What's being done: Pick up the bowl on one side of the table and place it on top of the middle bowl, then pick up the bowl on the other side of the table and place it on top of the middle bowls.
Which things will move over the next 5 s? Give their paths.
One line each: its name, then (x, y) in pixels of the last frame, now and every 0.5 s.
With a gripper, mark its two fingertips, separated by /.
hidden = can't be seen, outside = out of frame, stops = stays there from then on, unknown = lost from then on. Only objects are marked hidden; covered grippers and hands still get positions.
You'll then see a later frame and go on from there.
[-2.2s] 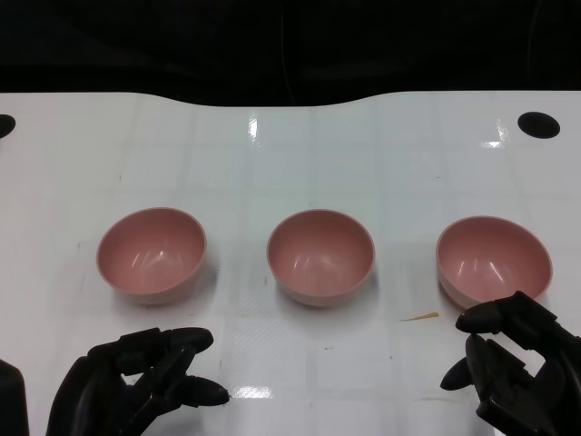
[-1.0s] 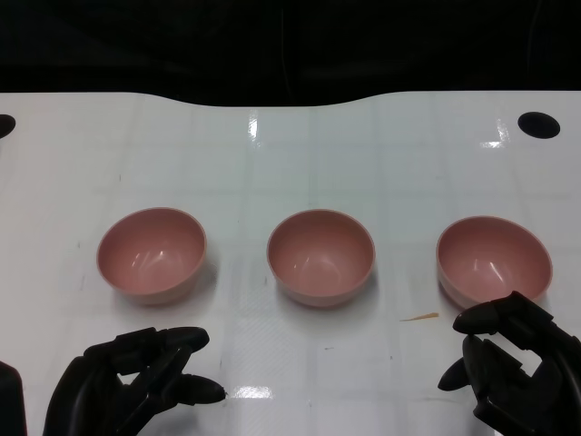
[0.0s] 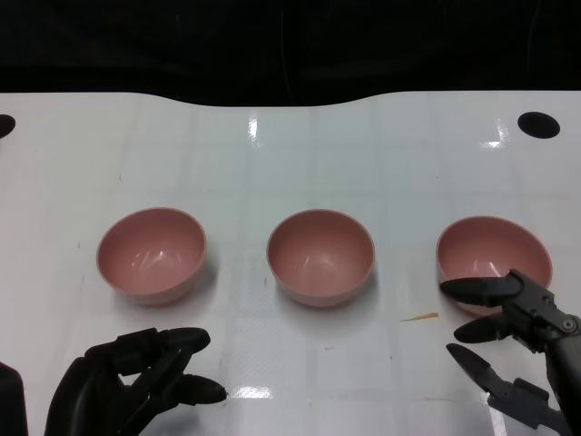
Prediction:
pink bowl: (494, 266) (494, 266) (494, 266) (494, 266) (494, 266) (494, 266) (499, 265) (511, 263) (516, 248) (499, 222) (459, 208)
right gripper: (448, 346)/(441, 287) (459, 346)/(452, 263) (475, 338)/(462, 245) (483, 331)/(468, 239) (479, 331)/(465, 245) (475, 328)/(464, 249) (473, 327)/(464, 263) (474, 320)/(467, 269) (477, 304)/(467, 258) (462, 281)/(449, 237) (427, 270)/(413, 221)

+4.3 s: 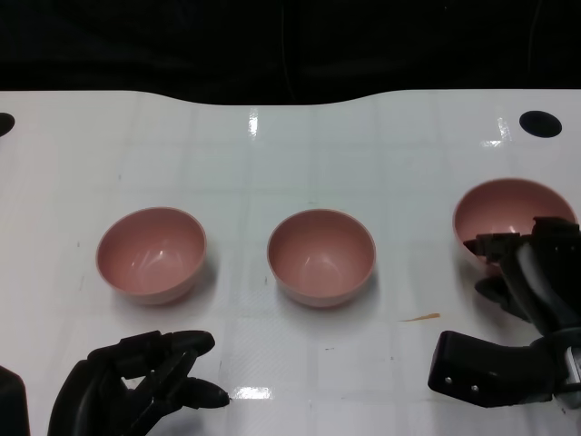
pink bowl: (515, 228) (475, 214) (435, 199) (402, 183) (359, 195) (338, 209) (327, 220) (314, 220) (313, 234) (312, 248) (314, 254)
right gripper: (476, 286)/(464, 243) (441, 275)/(428, 227) (406, 263)/(391, 211) (379, 247)/(360, 194) (343, 255)/(319, 205) (325, 265)/(299, 219) (316, 274)/(289, 231) (301, 276)/(275, 231) (301, 279)/(273, 236) (301, 282)/(272, 241) (300, 284)/(276, 238)

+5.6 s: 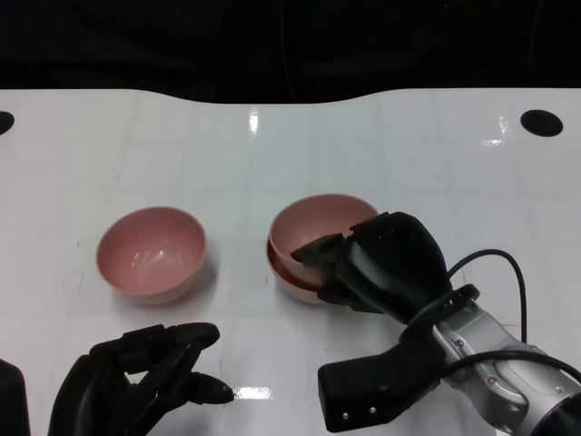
pink bowl: (324, 241) (320, 242) (320, 253) stops
left gripper: (199, 344)/(218, 333) (201, 339)/(220, 328) (202, 332)/(221, 322) (199, 327)/(217, 319) (198, 323)/(215, 316) (198, 320)/(214, 312) (200, 318)/(214, 310) (198, 316)/(212, 308) (197, 315)/(211, 307) (192, 311)/(204, 302) (177, 299)/(188, 280)
right gripper: (318, 294)/(291, 254) (311, 298)/(286, 259) (305, 307)/(273, 242) (306, 320)/(271, 225) (317, 326)/(285, 223) (337, 329)/(309, 240) (363, 330)/(341, 284) (395, 347)/(369, 335) (425, 355)/(397, 353) (435, 361)/(413, 360) (438, 355)/(417, 353)

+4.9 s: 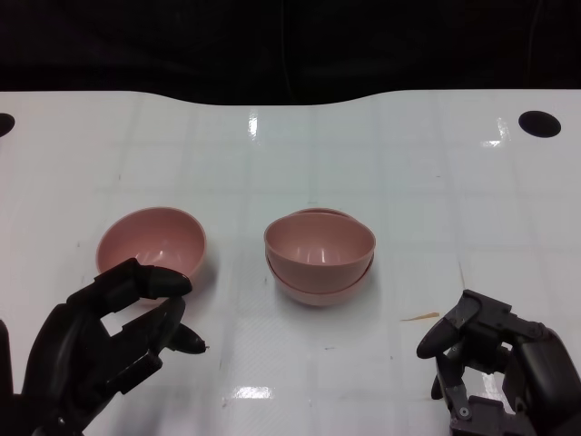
pink bowl: (152, 256) (152, 256) (152, 256) (152, 256) (152, 256) (147, 256) (137, 255) (136, 242) (145, 213) (179, 198) (216, 182)
left gripper: (180, 299)/(191, 288) (164, 302)/(176, 251) (149, 295)/(168, 214) (156, 309)/(179, 233) (143, 317)/(172, 250) (145, 320)/(171, 260) (148, 319)/(173, 272) (152, 299)/(175, 261) (165, 272)/(186, 233) (195, 251)/(216, 209) (228, 230)/(249, 187)
right gripper: (439, 356)/(418, 354) (434, 349)/(412, 346) (439, 345)/(416, 343) (438, 345)/(416, 342) (438, 344)/(416, 342) (438, 344)/(416, 342) (438, 344)/(416, 343) (438, 345)/(415, 344) (438, 346)/(415, 344) stops

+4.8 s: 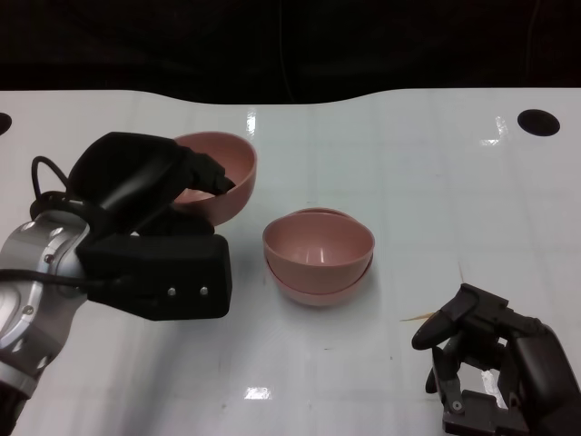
pink bowl: (320, 253) (320, 253) (320, 253) (320, 253) (320, 253) (320, 253) (317, 253) (314, 253) (311, 252) (306, 246) (305, 246)
pink bowl: (199, 180) (241, 185) (283, 190) (308, 193) (308, 203) (314, 208) (311, 216) (308, 224) (307, 231) (303, 228) (302, 228)
pink bowl: (320, 258) (320, 258) (320, 258) (320, 258) (320, 258) (320, 258) (317, 258) (315, 259) (312, 258) (307, 253) (306, 253)
left gripper: (214, 229)/(234, 186) (248, 232)/(271, 189) (282, 235)/(308, 192) (304, 243)/(334, 199) (305, 263)/(337, 222) (309, 264)/(341, 223) (307, 268)/(338, 227) (305, 272)/(337, 230) (304, 276)/(343, 225) (303, 280)/(348, 223) (300, 278)/(347, 219)
right gripper: (435, 347)/(413, 345) (431, 350)/(411, 347) (428, 353)/(409, 349) (426, 354)/(408, 351) stops

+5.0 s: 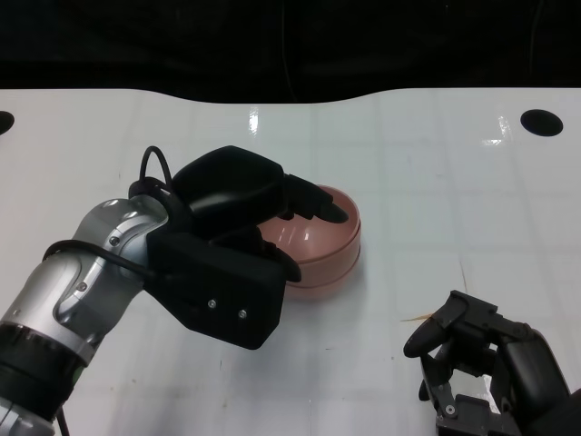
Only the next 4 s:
left gripper: (300, 278)/(347, 219) (292, 268)/(338, 198) (281, 259)/(324, 183) (255, 254)/(288, 192) (228, 254)/(254, 209) (196, 272)/(223, 257) (176, 294)/(198, 294) (173, 311)/(185, 307) (173, 313)/(182, 306)
right gripper: (423, 355)/(405, 352) (424, 355)/(405, 352) (424, 355)/(405, 353) (425, 356)/(407, 354) (426, 356)/(408, 355) (429, 354)/(410, 352) (432, 352)/(412, 349) (434, 350)/(414, 348) (437, 348)/(416, 346)

